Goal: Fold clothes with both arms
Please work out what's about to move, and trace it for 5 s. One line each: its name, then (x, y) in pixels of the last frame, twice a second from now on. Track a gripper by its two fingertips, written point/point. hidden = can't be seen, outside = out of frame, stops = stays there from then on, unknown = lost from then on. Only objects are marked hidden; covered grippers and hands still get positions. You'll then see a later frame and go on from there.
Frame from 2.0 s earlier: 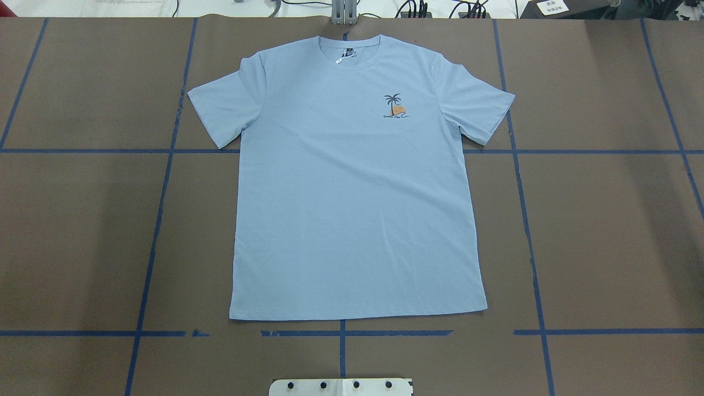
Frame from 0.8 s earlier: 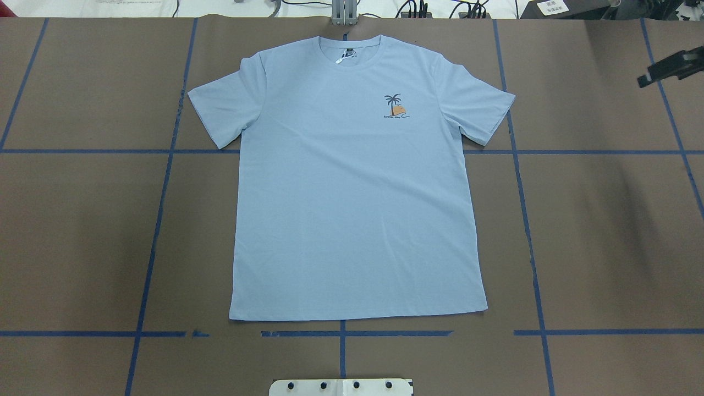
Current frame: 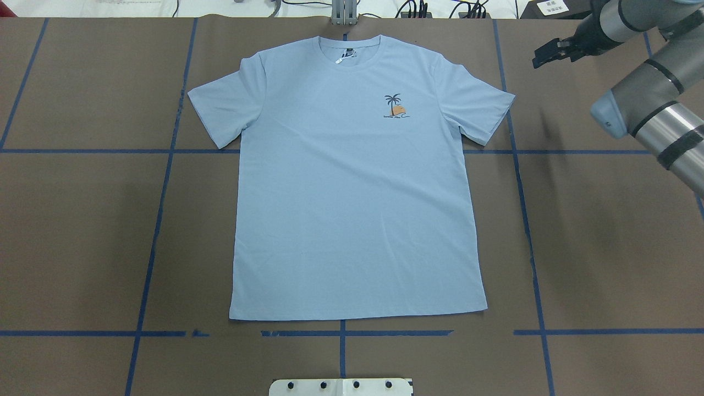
robot's left gripper: outside outside outside outside outside outside outside outside outside outside (28, 19)/(68, 26)
robot's right gripper: (535, 64)/(569, 58) (514, 77)/(548, 72) (504, 89)/(535, 85) (498, 97)/(526, 92) (499, 100)/(522, 96) (504, 97)/(508, 96) (485, 78)/(485, 78) (423, 72)/(424, 72) (388, 77)/(389, 77) (382, 66)/(406, 65) (402, 52)/(441, 57)

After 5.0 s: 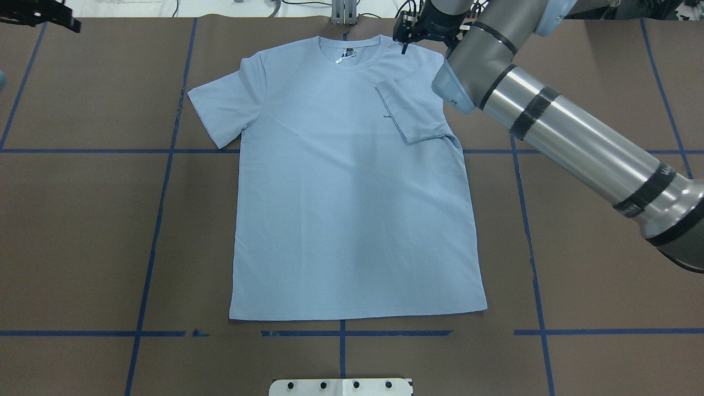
robot's left gripper: (37, 23)/(78, 28) (143, 70)/(181, 72) (168, 83)/(204, 84) (172, 84)/(207, 85) (177, 88)/(207, 89) (181, 89)/(207, 90) (190, 90)/(202, 91) (200, 90)/(201, 90) (224, 73)/(224, 73) (291, 85)/(291, 85) (314, 80)/(315, 80)
robot's right gripper: (407, 52)/(447, 58) (466, 54)/(507, 60) (473, 53)/(514, 58) stops

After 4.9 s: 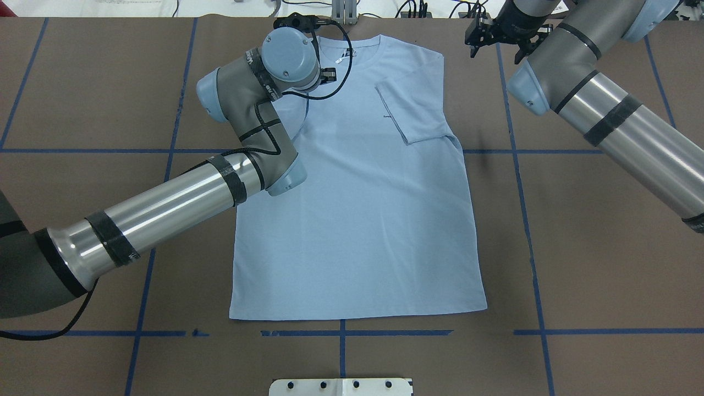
robot's left gripper: (312, 81)/(313, 81) (321, 76)/(321, 76) (306, 72)/(332, 71) (275, 98)/(312, 100) (238, 123)/(279, 128) (227, 130)/(269, 135) stops
robot's right gripper: (473, 55)/(514, 61) (474, 57)/(514, 62) (477, 61)/(516, 67) (493, 107)/(532, 113) (504, 198)/(544, 208) (484, 267)/(524, 274) (477, 290)/(518, 294) (463, 292)/(505, 296) (463, 298)/(499, 301) (474, 301)/(485, 302) (475, 302)/(476, 302)

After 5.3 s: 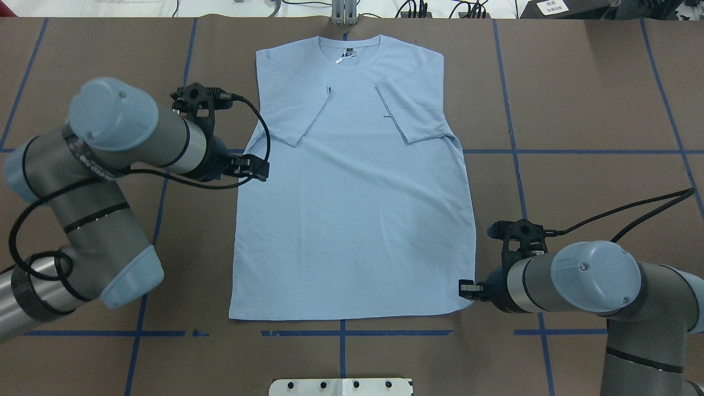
light blue T-shirt: (354, 184) (353, 183) (353, 183) (353, 183) (353, 183) (353, 183) (353, 183) (354, 183) (354, 205) (355, 244) (351, 255)
robot's left gripper: (223, 174)/(265, 176) (234, 270)/(276, 263) (223, 296)/(266, 288) (218, 306)/(260, 299) (219, 309)/(257, 302) (223, 314)/(254, 308) (234, 313)/(248, 310) (245, 312)/(246, 312) (242, 329)/(243, 329) (214, 374)/(215, 374) (211, 389)/(212, 390)
robot's right gripper: (471, 294)/(472, 294) (468, 283)/(469, 283) (466, 278)/(467, 278) (466, 277)/(467, 277) (466, 275)/(467, 275) (467, 274)/(468, 274) (468, 272)/(469, 272) (470, 273)/(471, 273) (483, 306)/(484, 306) (507, 361)/(508, 362) (497, 352)/(498, 352)

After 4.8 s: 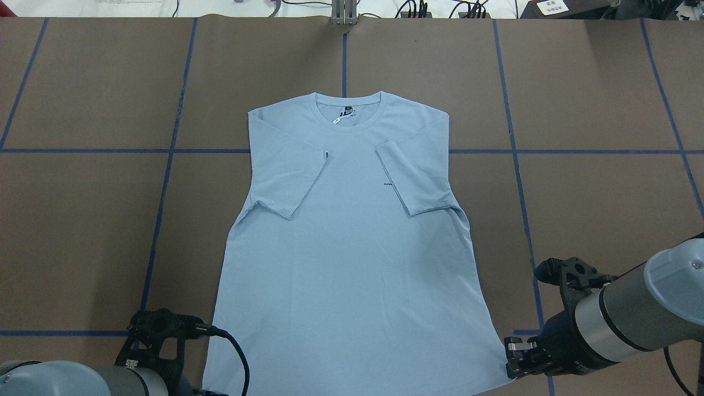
light blue T-shirt: (355, 261) (351, 242) (351, 215) (352, 188) (351, 174) (350, 169) stops
robot's left gripper: (207, 394)/(208, 394) (223, 345)/(224, 345) (235, 244)/(236, 244) (244, 177)/(244, 177) (240, 134)/(241, 135) (236, 118)/(237, 118) (236, 112)/(237, 112) (243, 107)/(243, 107) (247, 105)/(248, 105) (238, 104)/(259, 105) (230, 100)/(269, 102)
robot's right gripper: (508, 369)/(509, 370) (485, 307)/(486, 307) (492, 218)/(493, 218) (476, 152)/(477, 152) (461, 115)/(462, 115) (464, 104)/(465, 104) (469, 104)/(469, 104) (463, 104)/(464, 105) (458, 105)/(460, 106) (445, 96)/(475, 112) (445, 135)/(481, 154)

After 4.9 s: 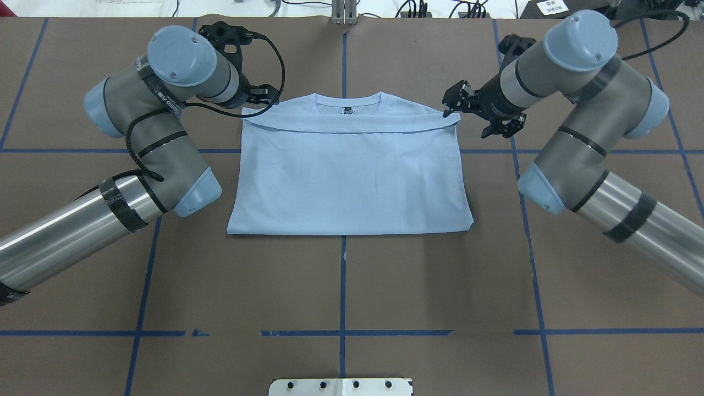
light blue T-shirt: (350, 167) (350, 167) (350, 167) (350, 168) (350, 168) (364, 192) (390, 238) (409, 271) stops
robot's left gripper: (230, 100)/(269, 102) (230, 99)/(270, 101) (232, 98)/(271, 100) (232, 98)/(271, 99) (233, 99)/(272, 101) (229, 104)/(268, 105) (225, 107)/(263, 109) (229, 128)/(267, 126) (257, 212)/(295, 196) (265, 251)/(301, 232) (256, 249)/(291, 231)
robot's right gripper: (446, 117)/(480, 136) (444, 197)/(480, 213) (449, 216)/(483, 229) (458, 218)/(472, 223) (469, 227)/(470, 227) (488, 325)/(489, 325) outside (449, 345)/(488, 354) (445, 278)/(487, 294) (435, 266)/(476, 283) (429, 263)/(470, 279)

